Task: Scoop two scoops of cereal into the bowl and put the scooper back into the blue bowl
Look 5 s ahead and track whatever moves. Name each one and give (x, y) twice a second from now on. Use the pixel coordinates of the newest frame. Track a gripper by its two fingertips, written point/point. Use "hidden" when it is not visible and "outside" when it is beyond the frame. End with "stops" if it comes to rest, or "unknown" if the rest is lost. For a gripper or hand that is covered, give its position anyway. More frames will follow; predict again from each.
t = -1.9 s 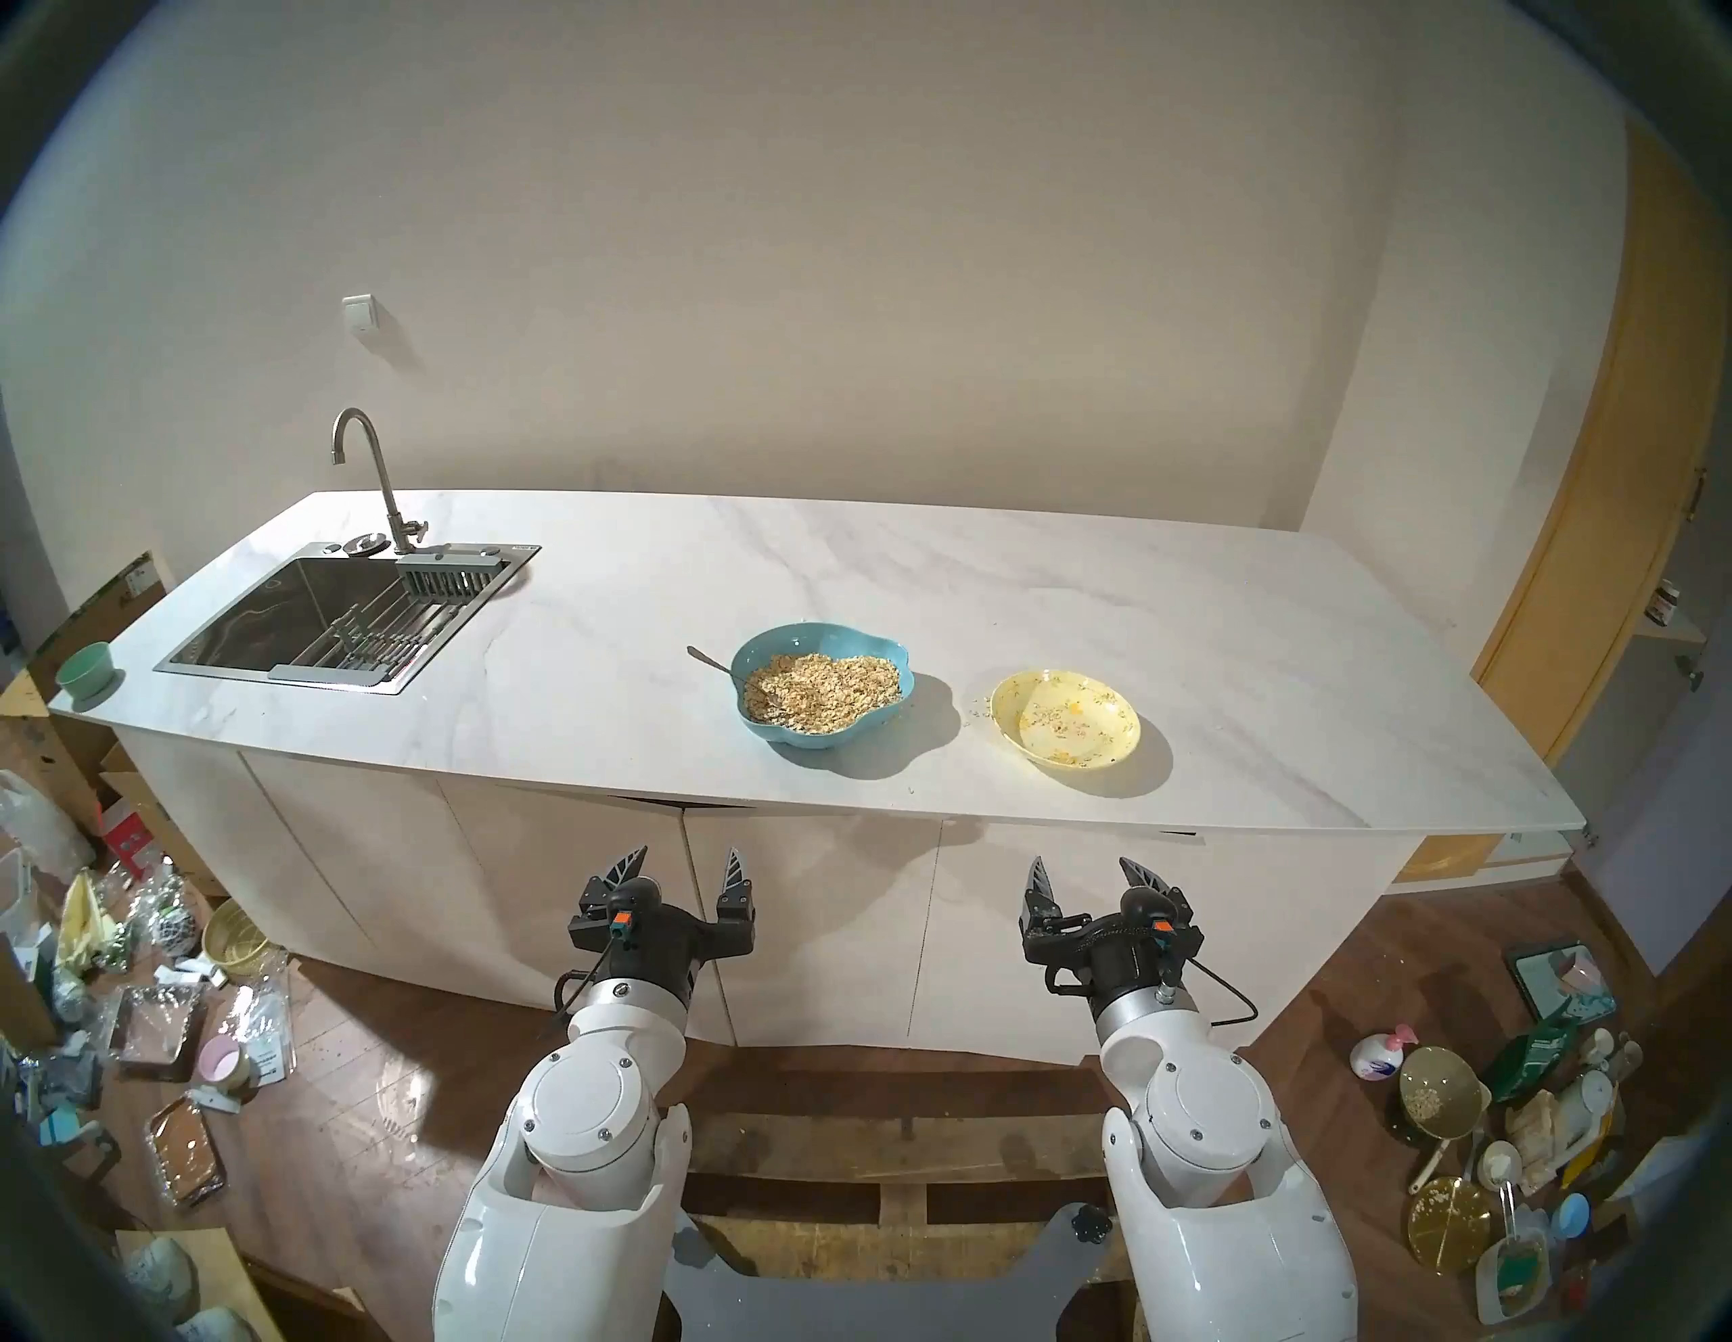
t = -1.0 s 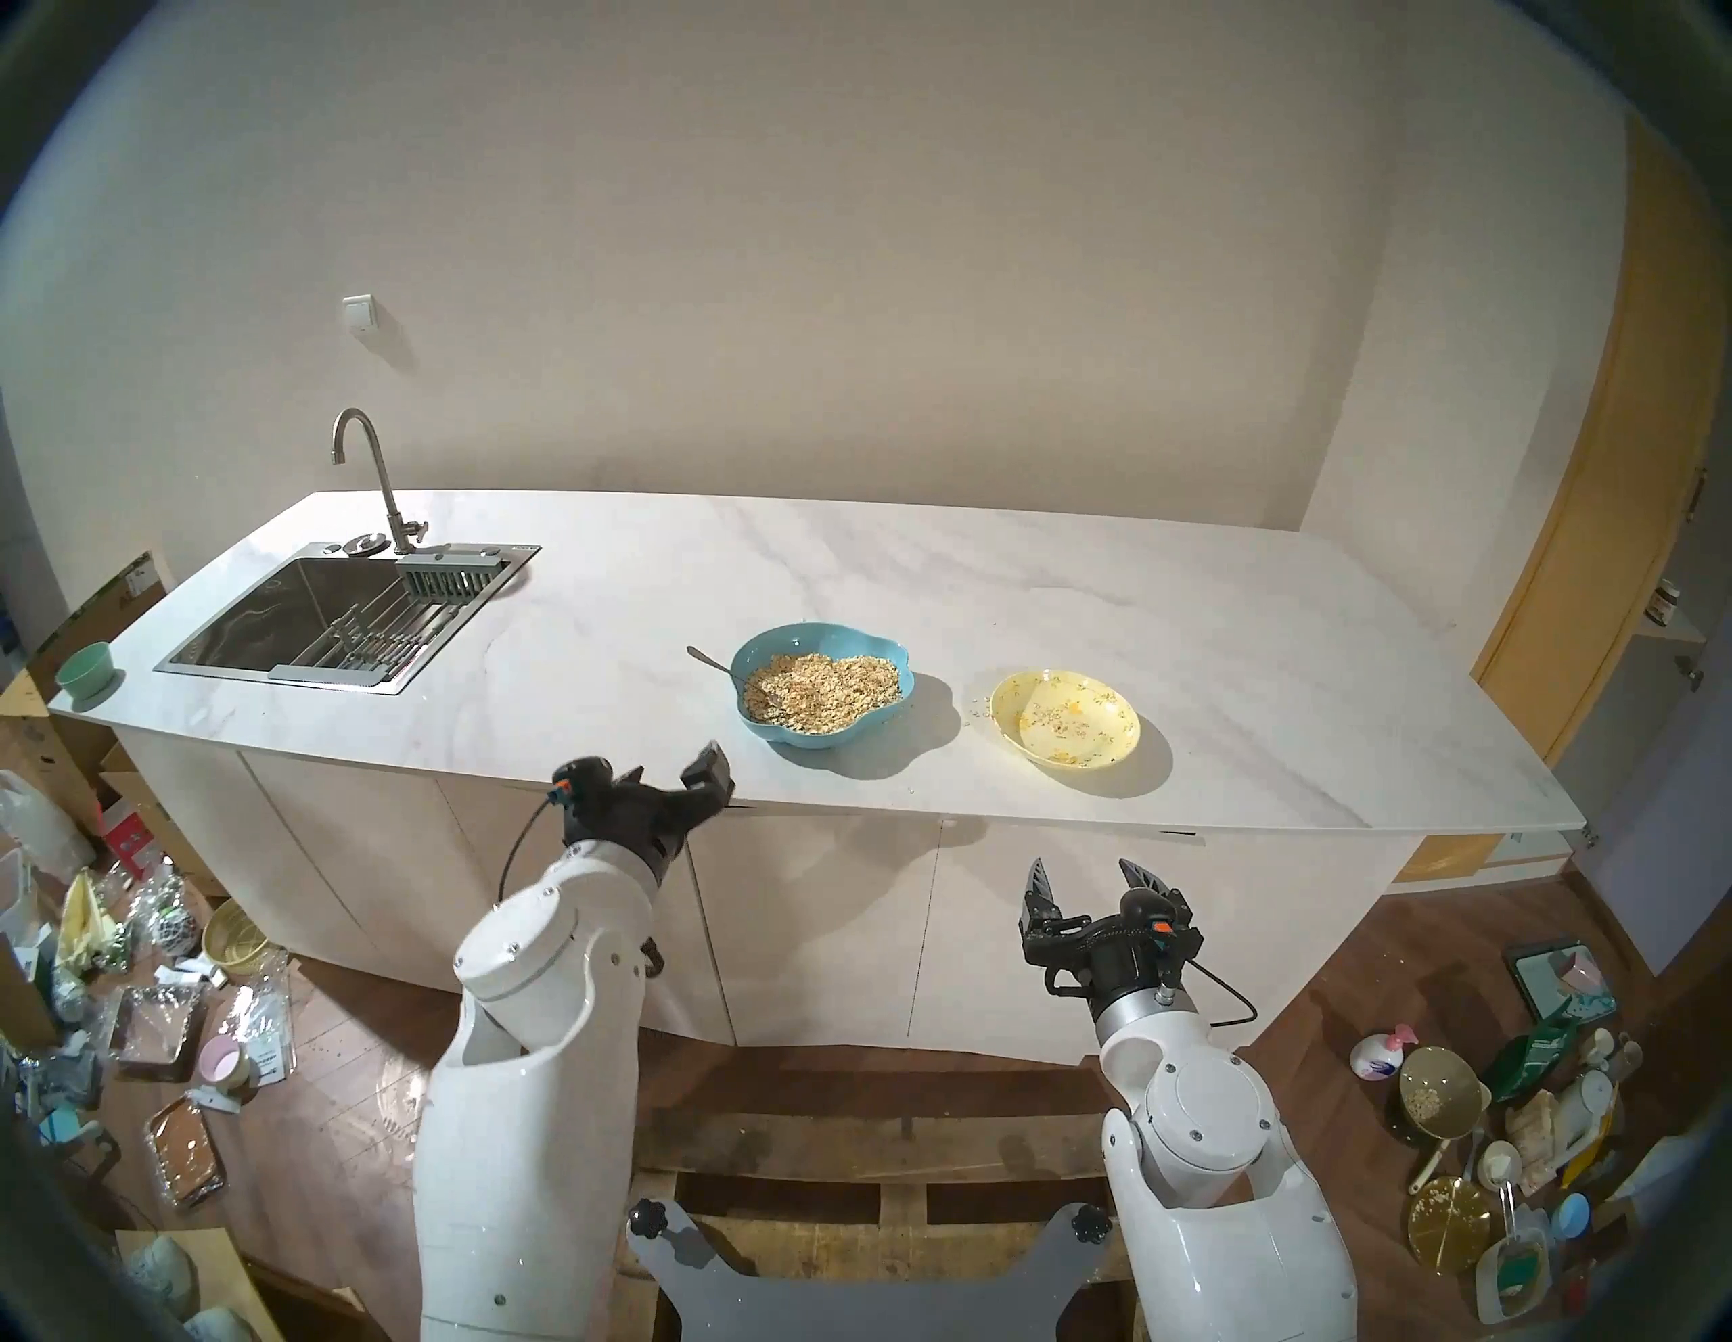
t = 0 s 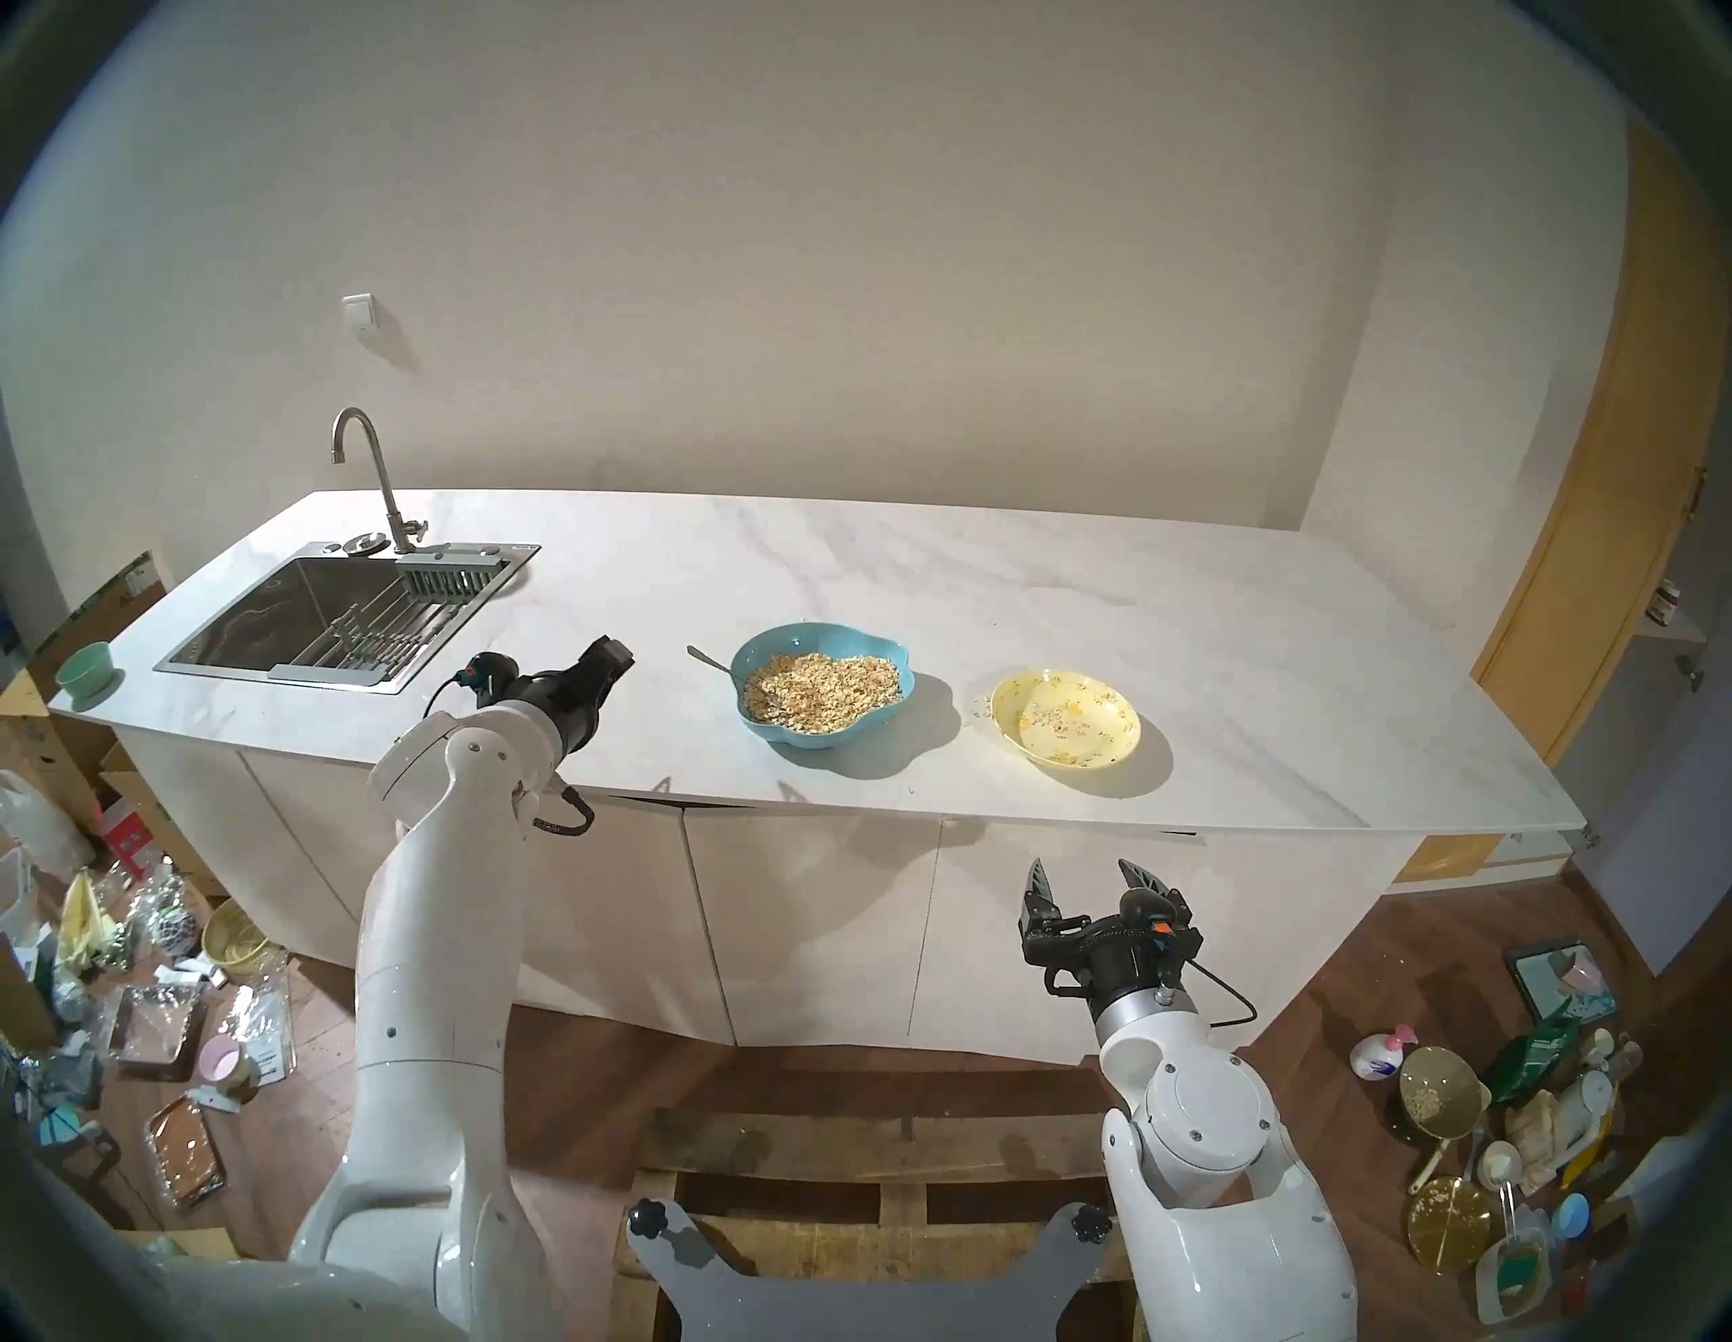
metal spoon: (736, 676) (736, 676) (736, 676) (736, 676) (736, 676) (736, 676) (736, 676) (743, 677) (755, 679) (764, 676) (773, 672)
robot's left gripper: (572, 704)/(617, 655) (615, 643)/(663, 613) (595, 673)/(628, 630) (610, 685)/(637, 641) (643, 647)/(666, 600) (677, 681)/(700, 636) (700, 667)/(724, 621) (710, 649)/(716, 639) (706, 646)/(707, 644) (702, 620)/(704, 619) (726, 623)/(727, 622)

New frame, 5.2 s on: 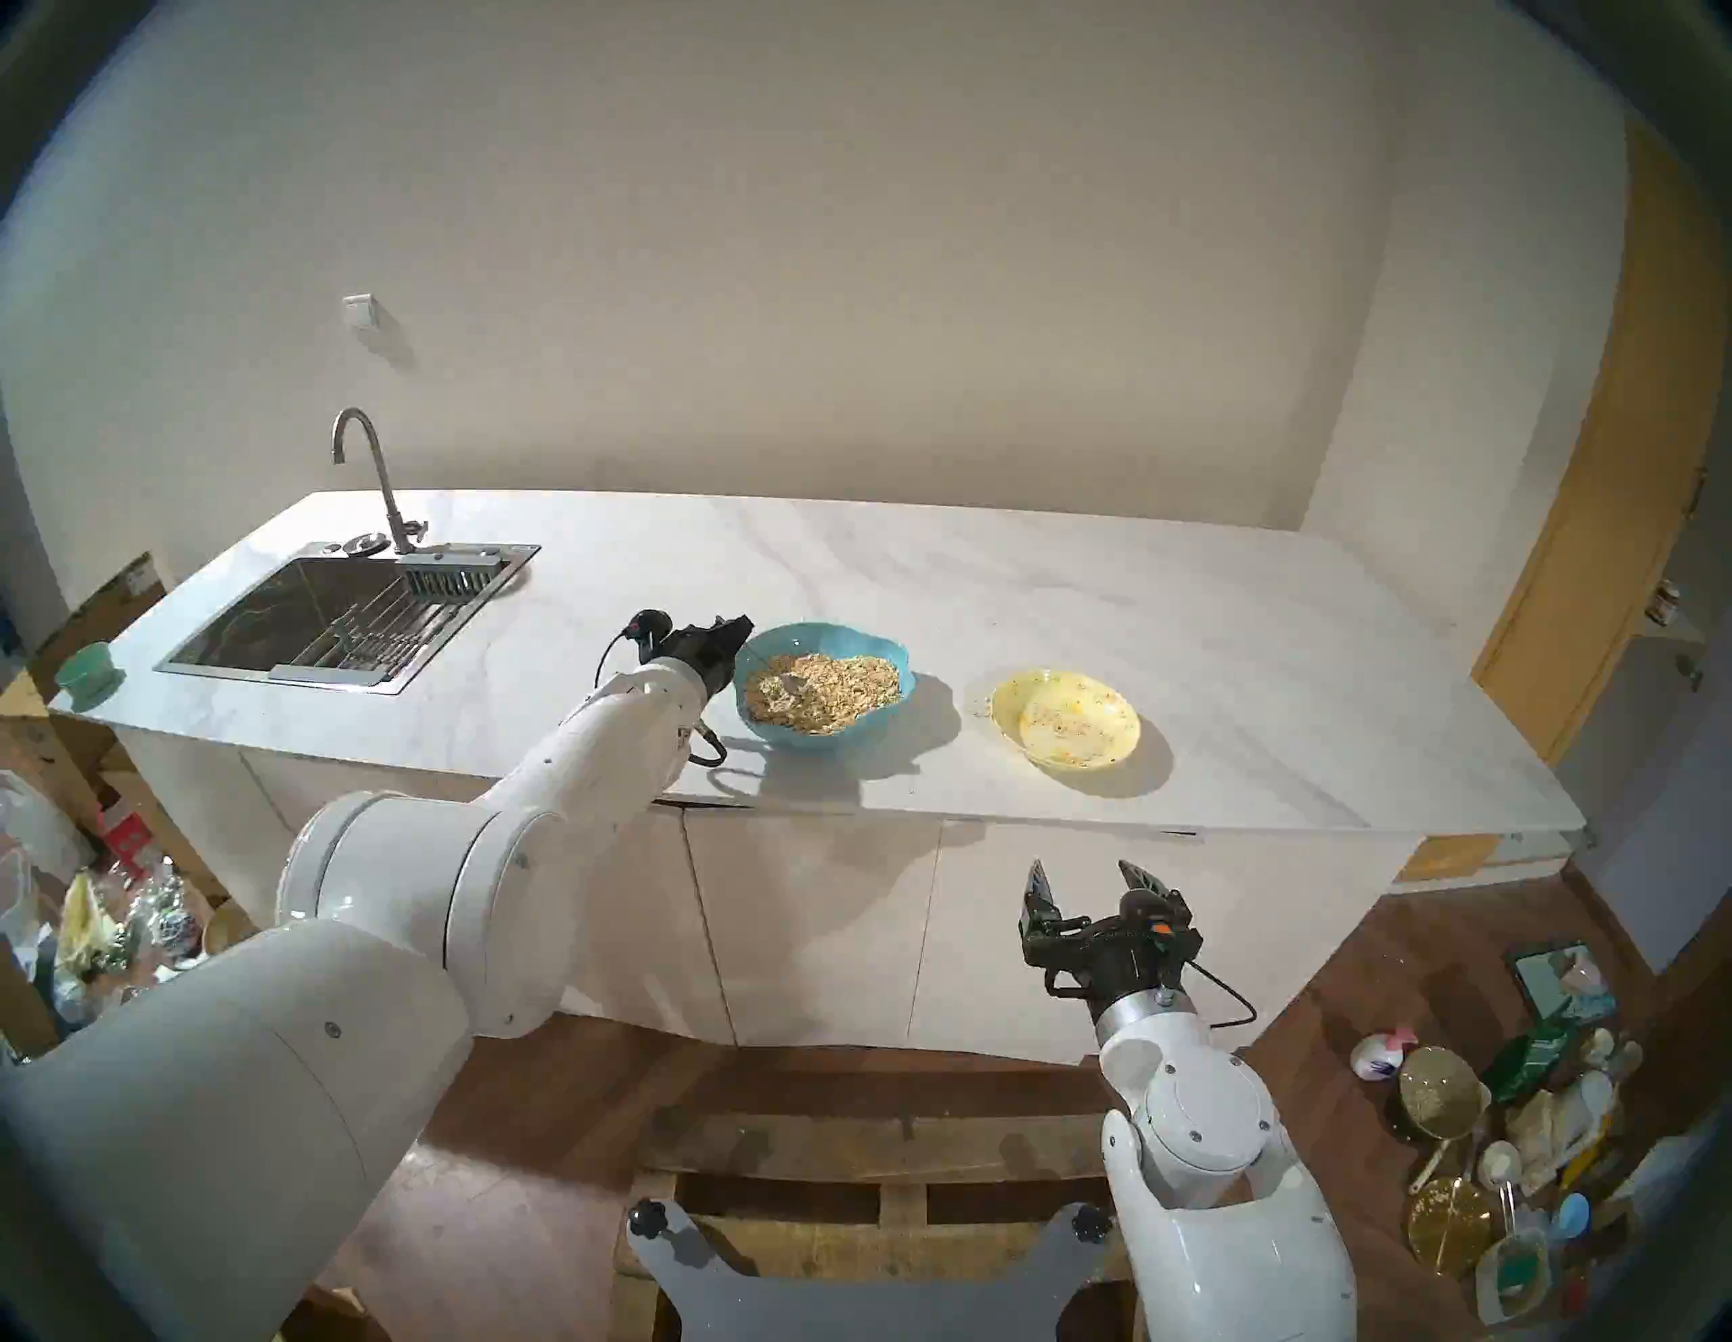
metal spoon: (777, 671) (779, 679) (801, 679) (815, 649) (817, 620) (836, 622) (890, 619) (944, 616) (978, 624) (998, 641) (1018, 657)
robot's left gripper: (732, 628)/(734, 627) (736, 639)/(737, 637) (759, 650)/(760, 648) (769, 614)/(770, 613) (768, 581)/(770, 579) (785, 586)/(785, 584) (811, 575)/(811, 573) (880, 570)/(882, 568) (968, 591)/(970, 589) (984, 603)/(986, 602) (998, 598)/(1000, 597)

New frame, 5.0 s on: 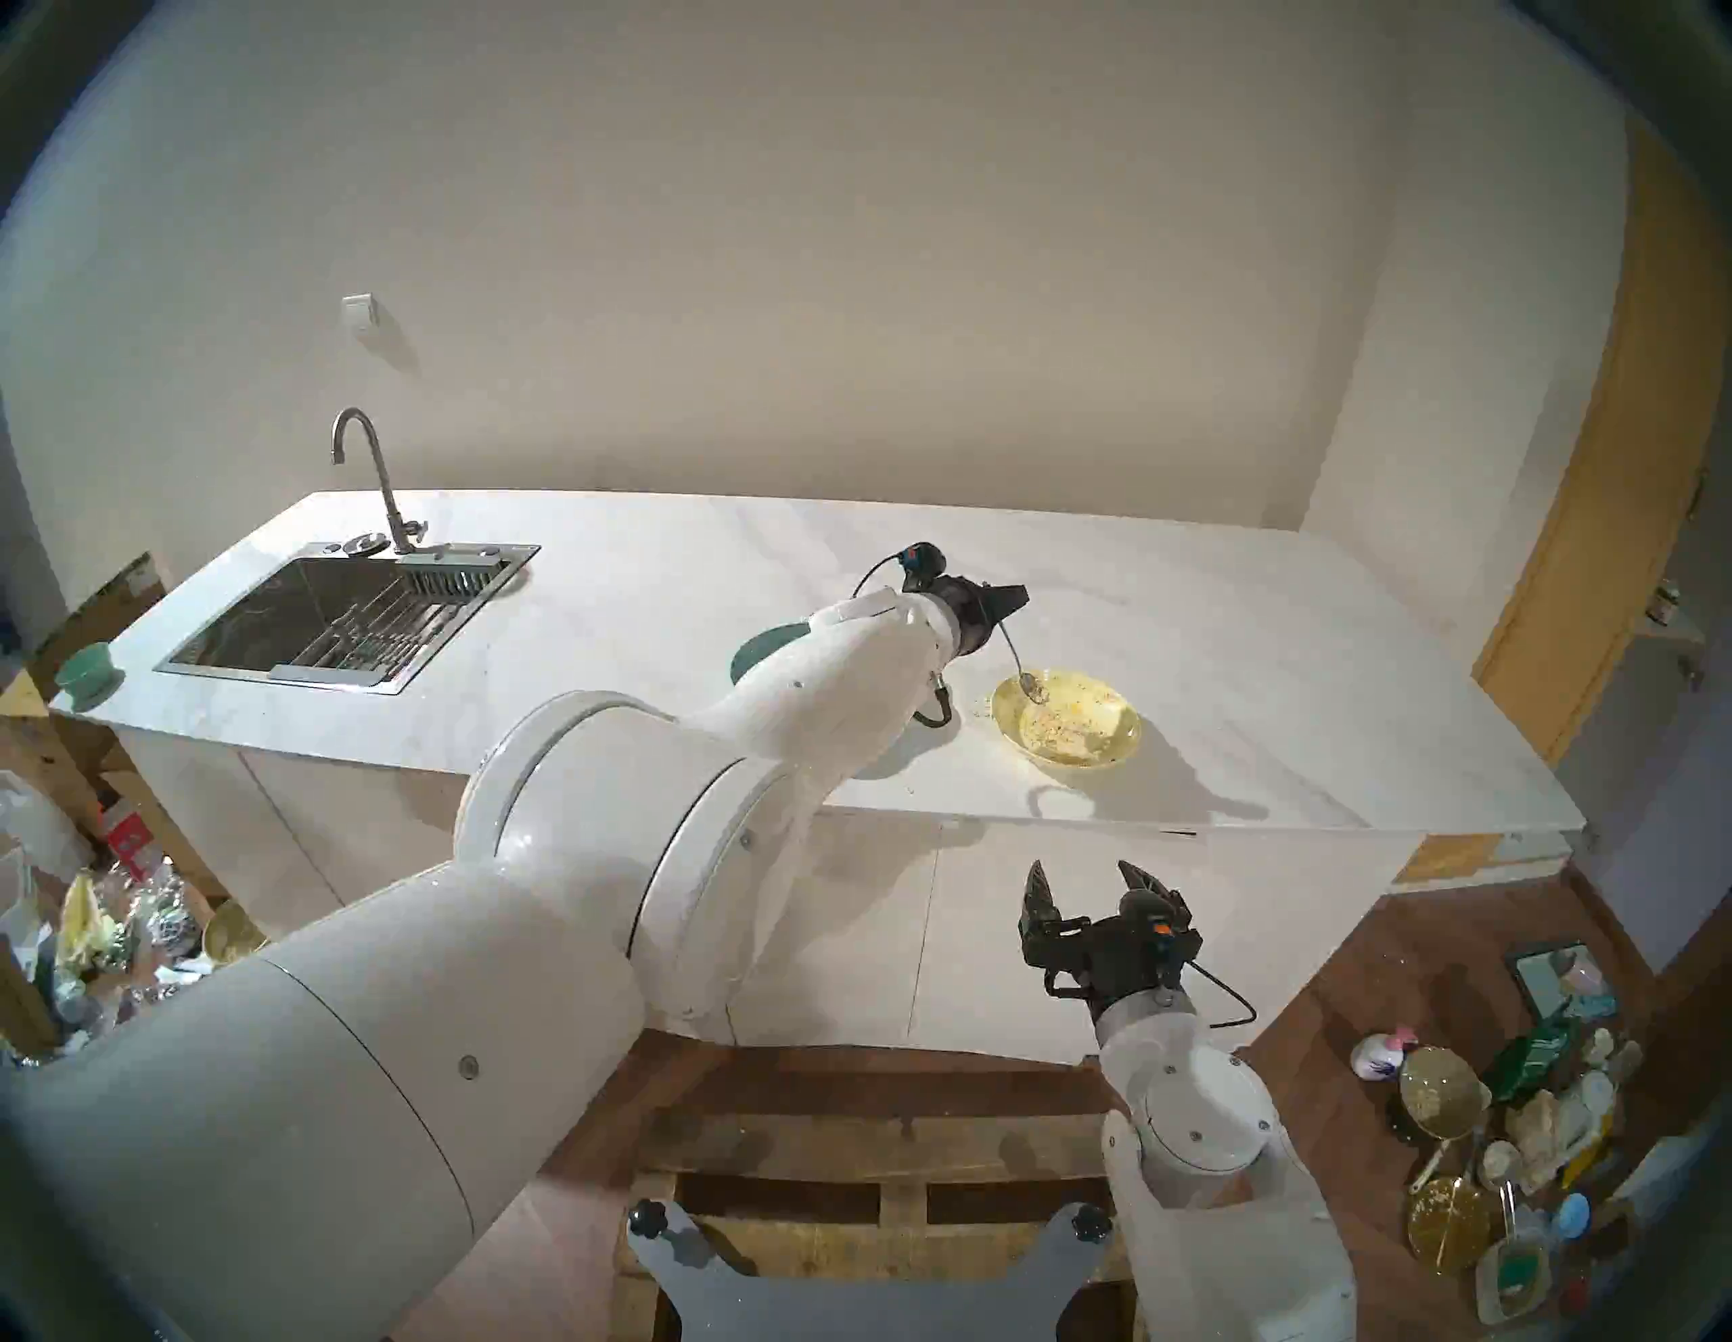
metal spoon: (1018, 657) (1041, 636) (1054, 626) (1044, 627) (1006, 640) (977, 640) (953, 627) (898, 633) (844, 639) (806, 645) (778, 650)
robot's left gripper: (998, 598)/(1000, 597) (1039, 562)/(1041, 562) (1064, 551)/(1067, 551) (1044, 544)/(1046, 543) (976, 584)/(978, 583) (937, 593)/(938, 592) (924, 542)/(926, 540) (776, 526)/(778, 525) (787, 612)/(788, 610) (742, 565)/(743, 564) (701, 595)/(703, 593)

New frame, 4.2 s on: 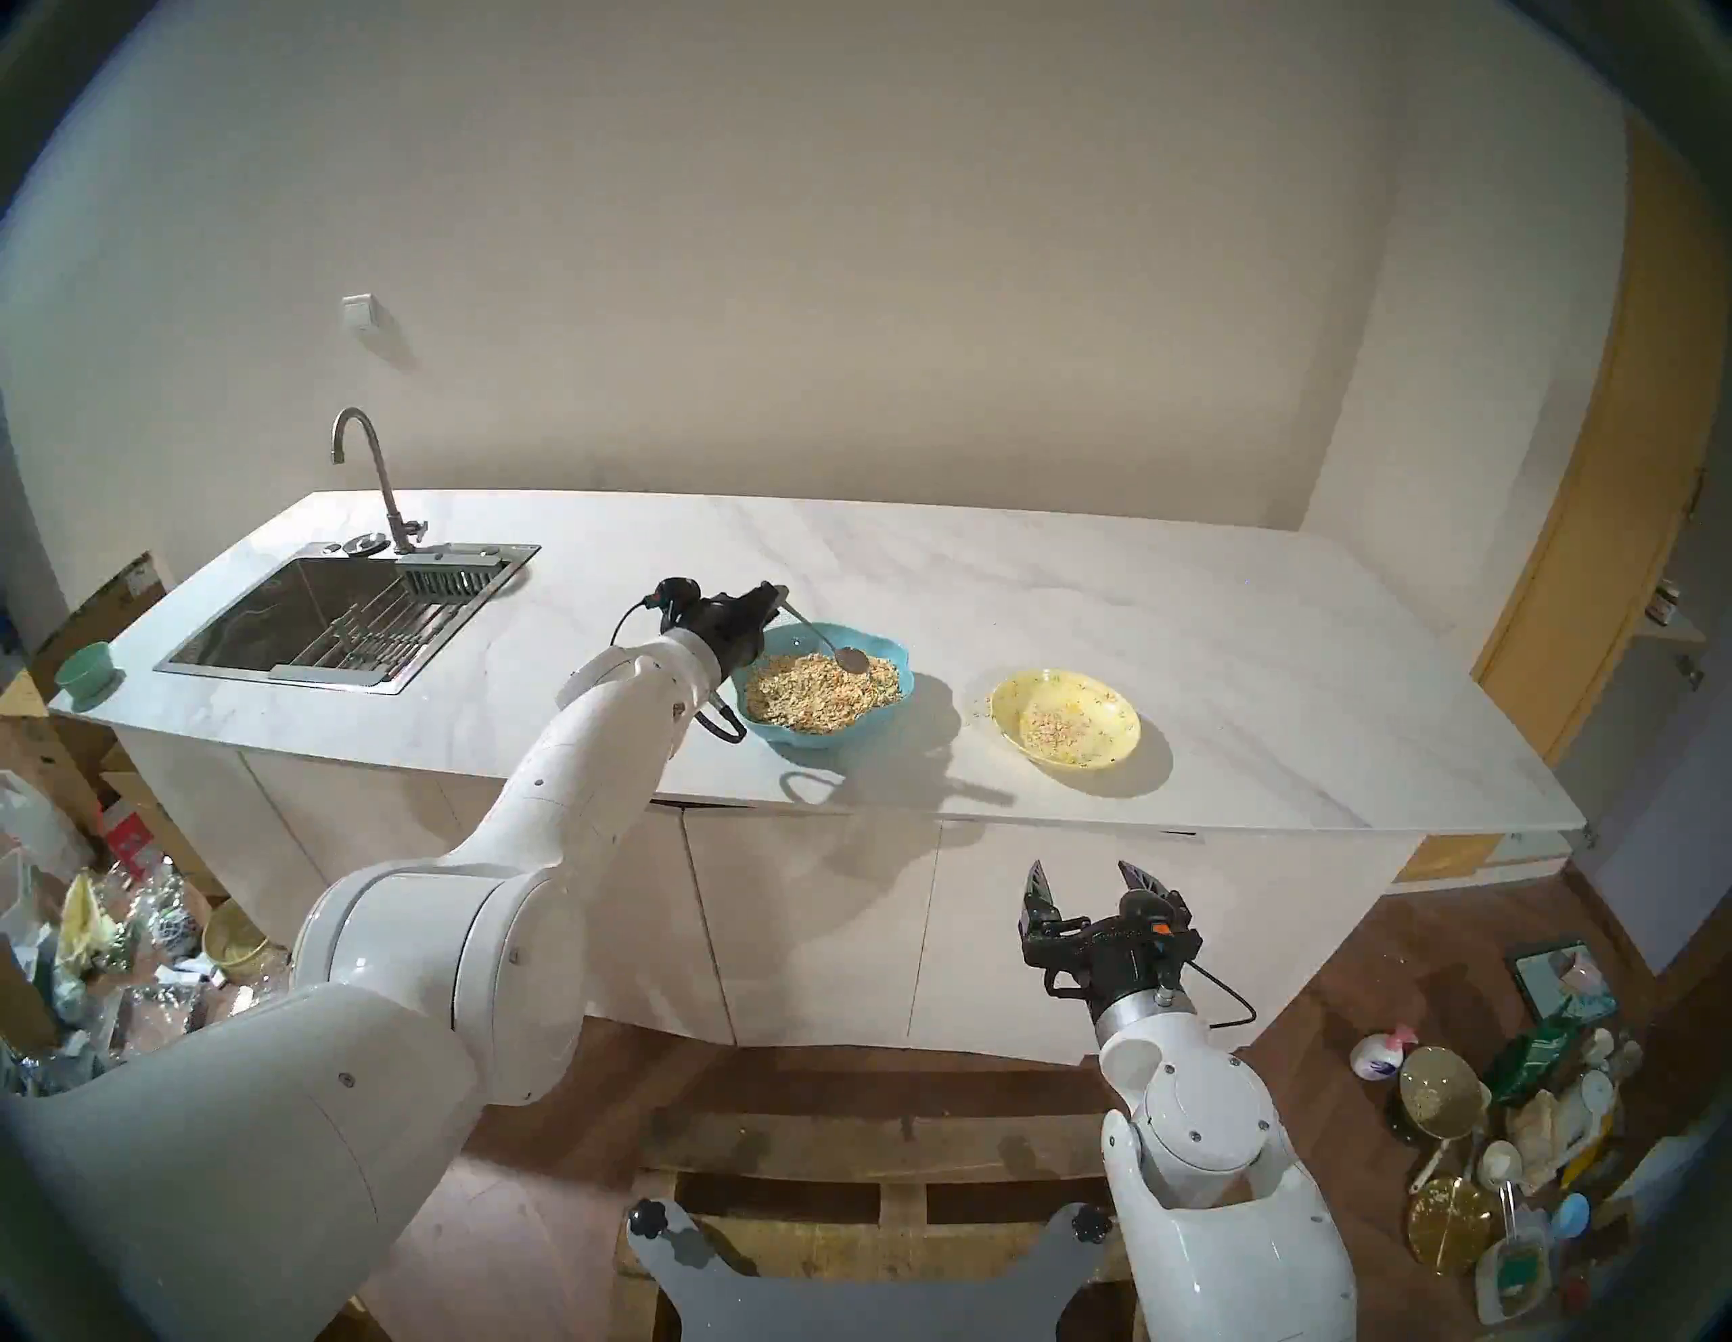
metal spoon: (823, 641) (795, 647) (767, 653) (747, 662) (768, 681) (801, 677) (819, 681) (814, 677) (809, 666) (810, 654) (819, 642)
robot's left gripper: (781, 590)/(782, 589) (711, 579)/(713, 577) (702, 603)/(704, 602) (704, 631)/(705, 629) (725, 646)/(727, 645) (770, 642)/(771, 640) (789, 653)/(791, 652) (781, 657)/(782, 655) (770, 654)/(772, 652) (769, 632)/(769, 630) (777, 620)/(778, 618)

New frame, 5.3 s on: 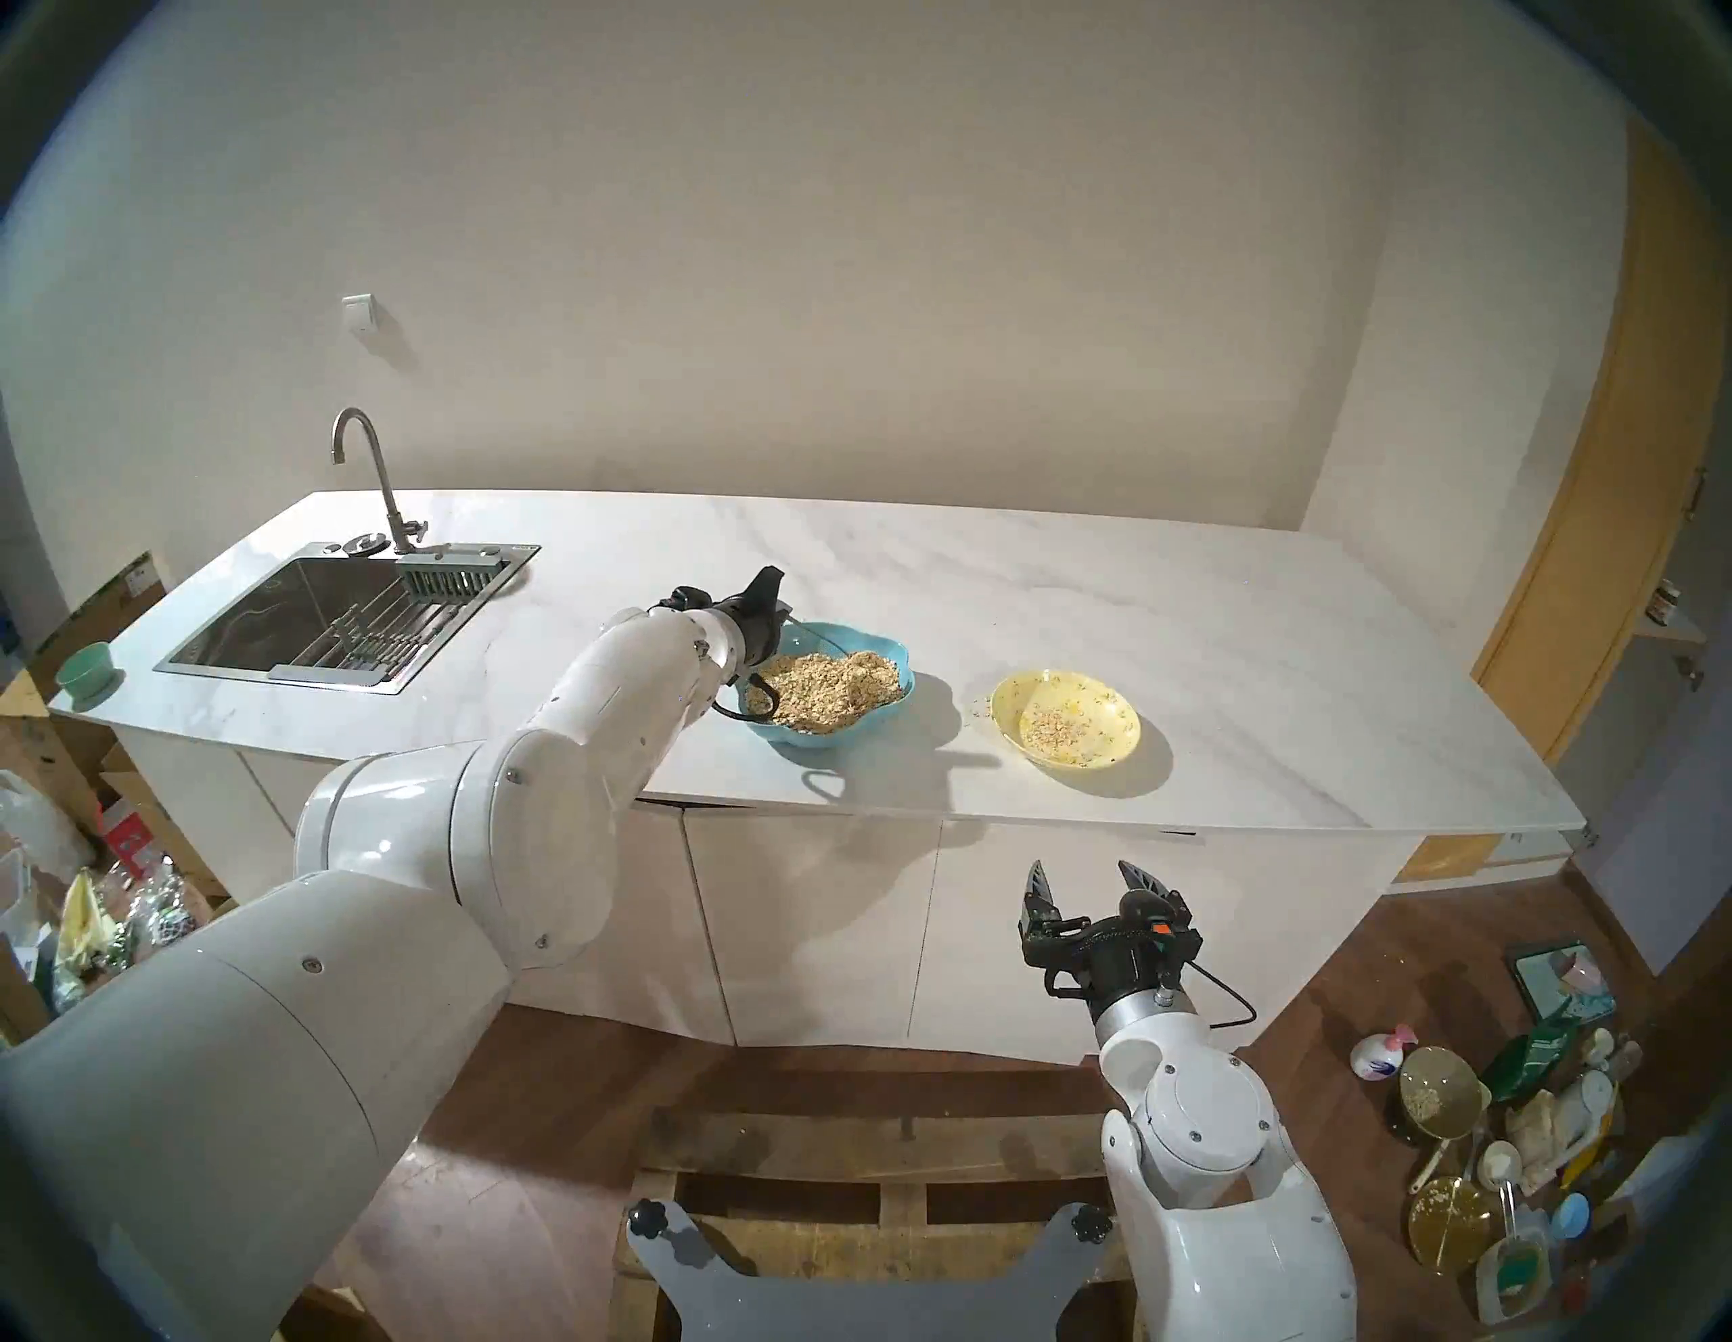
metal spoon: (825, 639) (892, 628) (958, 618) (990, 622) (999, 636) (1012, 627) (1045, 630) (1055, 622) (1061, 617) (1018, 605) (918, 578)
robot's left gripper: (785, 614)/(785, 612) (818, 582)/(819, 580) (906, 568)/(907, 566) (959, 582)/(960, 580) (960, 580)/(961, 579) (983, 562)/(985, 561) (1029, 559)/(1032, 558) (1051, 545)/(1054, 545) (1057, 540)/(1060, 540) (1002, 549)/(1004, 548) (862, 530)/(863, 528)

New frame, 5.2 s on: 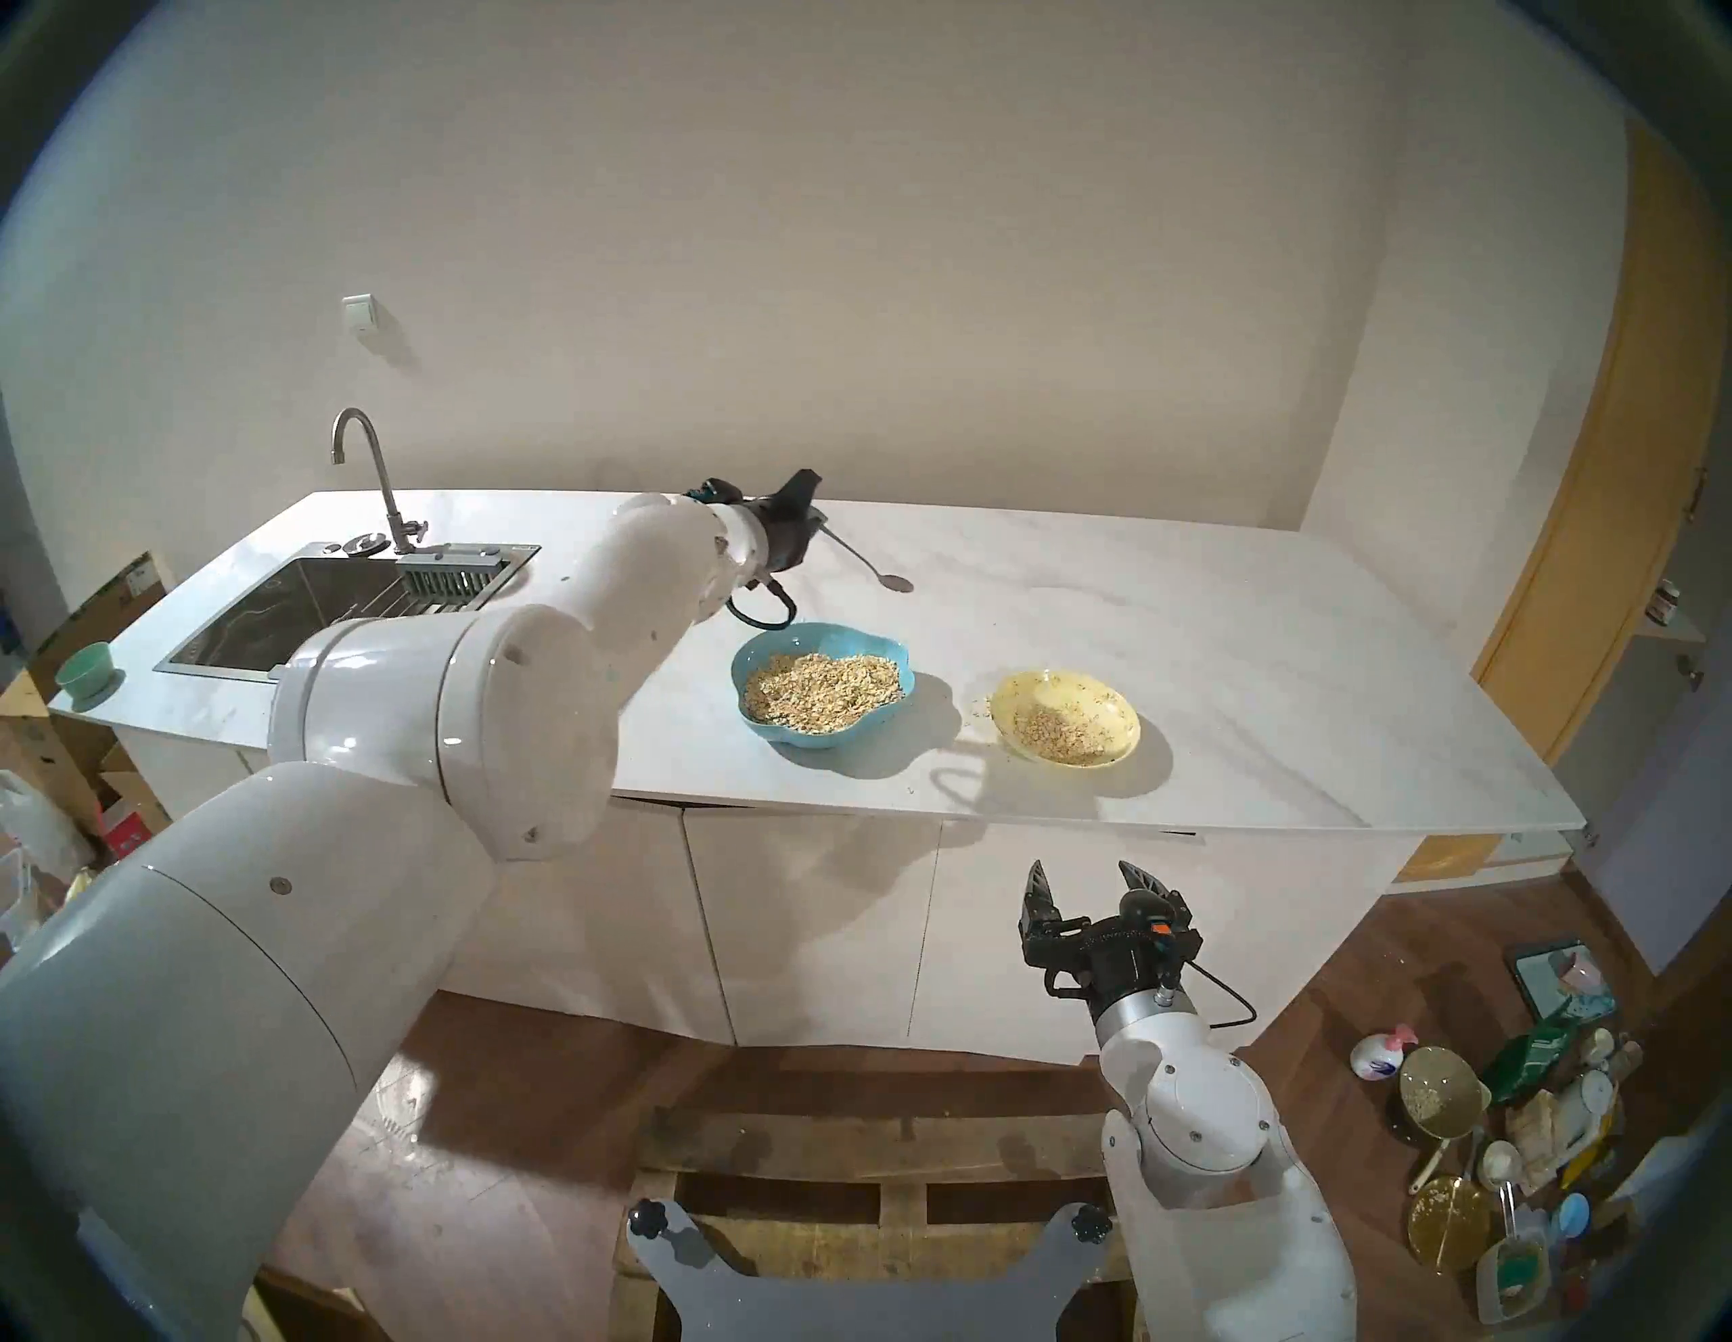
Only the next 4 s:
metal spoon: (863, 563) (798, 603) (775, 634) (749, 641) (790, 679) (815, 698) stops
robot's left gripper: (819, 521)/(820, 519) (730, 553)/(731, 551) (743, 600)/(744, 598) (714, 598)/(716, 596) (665, 616)/(706, 577) (613, 562)/(666, 541) (669, 626)/(725, 627) (685, 594)/(742, 600) (707, 533)/(768, 549)

